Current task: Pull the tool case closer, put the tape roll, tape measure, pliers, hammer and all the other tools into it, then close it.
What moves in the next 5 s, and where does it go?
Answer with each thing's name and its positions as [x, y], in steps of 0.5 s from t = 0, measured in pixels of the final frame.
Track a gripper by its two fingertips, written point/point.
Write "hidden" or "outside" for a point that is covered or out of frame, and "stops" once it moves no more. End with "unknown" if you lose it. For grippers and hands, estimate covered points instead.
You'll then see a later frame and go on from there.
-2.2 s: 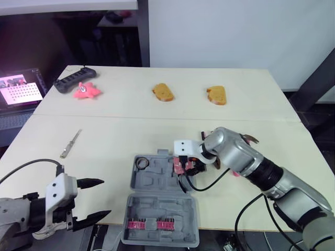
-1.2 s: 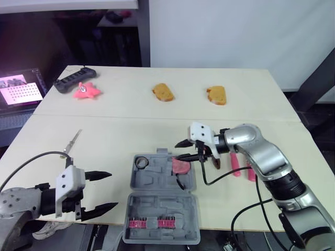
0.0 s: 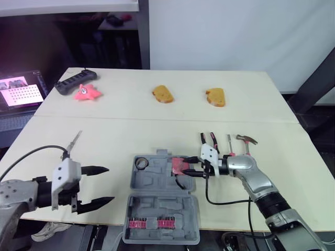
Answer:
pink and black pliers: [211, 151] [211, 151] [209, 150] [210, 150] [211, 151] [211, 150] [204, 152] [189, 156] [174, 161] [161, 169] [154, 176]
left gripper: [109, 170]/[115, 197] [73, 157]/[87, 175] [32, 168]/[52, 178] [74, 151]/[87, 168] [119, 139]/[124, 165] [134, 142]/[135, 172] [131, 141]/[133, 169] [122, 145]/[127, 172] [114, 149]/[120, 175] [98, 161]/[108, 186] [84, 169]/[96, 193]
right gripper: [182, 161]/[181, 172] [233, 140]/[224, 157] [287, 152]/[270, 162] [263, 150]/[247, 163] [232, 149]/[217, 161] [222, 154]/[206, 159] [214, 156]/[203, 160] [202, 156]/[195, 162] [189, 156]/[187, 164] [177, 163]/[177, 171] [168, 171]/[168, 178]

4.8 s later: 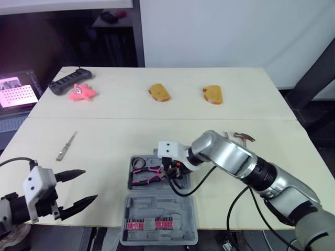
pink tape measure: [177, 165] [175, 165] [174, 164] [174, 164] [174, 164] [174, 165] [176, 165] [174, 164] [174, 164] [177, 162] [177, 157]
pink and black pliers: [155, 175] [152, 177] [151, 178] [150, 178] [150, 178] [150, 180] [153, 179] [150, 179] [150, 179] [154, 177] [154, 171]
grey tool case: [160, 199] [158, 198] [156, 197] [156, 197] [156, 197] [155, 197] [158, 197] [156, 197] [156, 197] [160, 194] [160, 187]
left gripper: [86, 171]/[98, 195] [82, 166]/[94, 189] [84, 168]/[96, 190] [87, 168]/[98, 191] [93, 167]/[102, 191] [95, 170]/[104, 194] [96, 178]/[101, 201] [110, 191]/[111, 194] [128, 190]/[128, 191] [133, 187]/[133, 189] [132, 181]/[132, 183]
right gripper: [170, 170]/[170, 177] [166, 173]/[166, 179] [164, 174]/[164, 180] [158, 160]/[157, 179] [153, 166]/[155, 178] [151, 172]/[152, 176] [172, 166]/[173, 168] [197, 185]/[197, 187] [191, 189]/[191, 191] [186, 186]/[186, 188] [185, 181]/[185, 183]

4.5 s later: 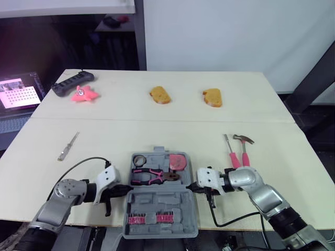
pink tape measure: [177, 162] [177, 157] [177, 153] [177, 150] stops
pink and black pliers: [154, 177] [154, 171] [154, 165] [154, 162] stops
grey tool case: [160, 194] [160, 187] [159, 181] [159, 177] stops
left gripper: [133, 187]/[133, 189] [132, 181]/[132, 183] [131, 174]/[131, 176] [115, 170]/[118, 173] [74, 170]/[85, 175] [33, 170]/[53, 177] [22, 166]/[44, 174] [77, 148]/[90, 164] [113, 142]/[120, 163] [99, 145]/[110, 161] [75, 144]/[91, 153]
right gripper: [186, 186]/[186, 188] [185, 181]/[185, 183] [184, 175]/[184, 177] [198, 169]/[196, 172] [236, 163]/[226, 169] [273, 156]/[257, 165] [284, 148]/[265, 157] [275, 149]/[255, 160] [248, 147]/[232, 163] [224, 140]/[212, 161] [209, 134]/[201, 157]

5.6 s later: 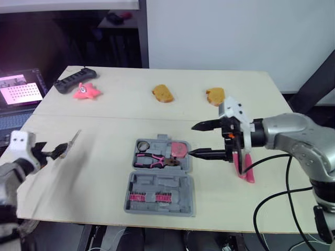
clear tester screwdriver: [70, 144] [69, 145] [74, 149] [87, 169] [96, 175] [95, 174] [97, 160] [111, 154] [130, 160] [148, 165] [156, 170]
left gripper: [47, 142]/[69, 144] [62, 143]/[78, 144] [74, 148]/[78, 149] [86, 168]/[90, 170] [95, 175]/[100, 178] [94, 172]/[101, 177] [98, 158]/[101, 161] [111, 152]/[113, 156] [128, 158]/[130, 162] [146, 164]/[147, 168] [154, 169]/[155, 173]
right gripper: [191, 128]/[187, 153] [195, 122]/[189, 145] [198, 121]/[191, 144] [191, 132]/[187, 154] [188, 133]/[182, 155] [188, 133]/[182, 155] [191, 134]/[186, 157] [196, 137]/[190, 161] [201, 142]/[194, 166] [205, 146]/[198, 170] [208, 147]/[200, 171]

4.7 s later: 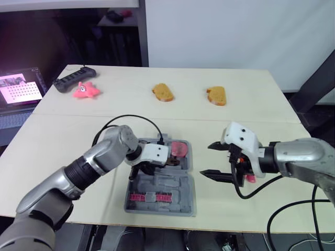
clear tester screwdriver: [156, 167] [155, 172] [155, 176] [157, 176] [157, 175] [158, 175] [158, 175] [159, 175] [157, 175] stops
left gripper: [153, 166]/[154, 170] [155, 170]/[156, 174] [157, 174]/[158, 178] [156, 170]/[156, 179] [152, 163]/[151, 177] [153, 164]/[153, 169] [158, 172]/[158, 174] [162, 173]/[161, 175] [154, 157]/[153, 162] [104, 164]/[111, 175] [75, 161]/[86, 179]
right gripper: [207, 147]/[199, 172] [208, 146]/[201, 170] [209, 145]/[201, 169] [208, 145]/[200, 169] [206, 144]/[199, 168] [202, 140]/[195, 166] [201, 139]/[195, 164] [202, 139]/[196, 164] [204, 138]/[197, 162] [245, 149]/[234, 168] [275, 157]/[259, 171]

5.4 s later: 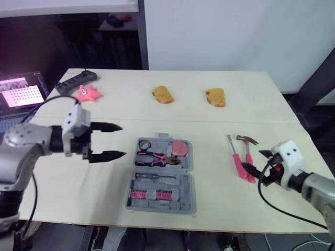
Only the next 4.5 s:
pink-handled hammer: [248, 157] [246, 157] [245, 156] [250, 158] [237, 167] [221, 177] [218, 179] stops
left gripper: [123, 129]/[126, 153] [135, 135]/[136, 161] [133, 143]/[136, 169] [130, 146]/[135, 171] [130, 145]/[135, 169] [131, 144]/[135, 167] [129, 144]/[133, 167] [122, 155]/[127, 180] [119, 159]/[126, 185] [118, 161]/[126, 186]
right gripper: [259, 151]/[241, 163] [257, 140]/[243, 153] [250, 137]/[239, 148] [247, 143]/[240, 147] [233, 152]/[226, 155] [215, 161]/[208, 164] [217, 154]/[206, 160] [226, 139]/[222, 166] [218, 145]/[213, 165] [208, 154]/[200, 163]

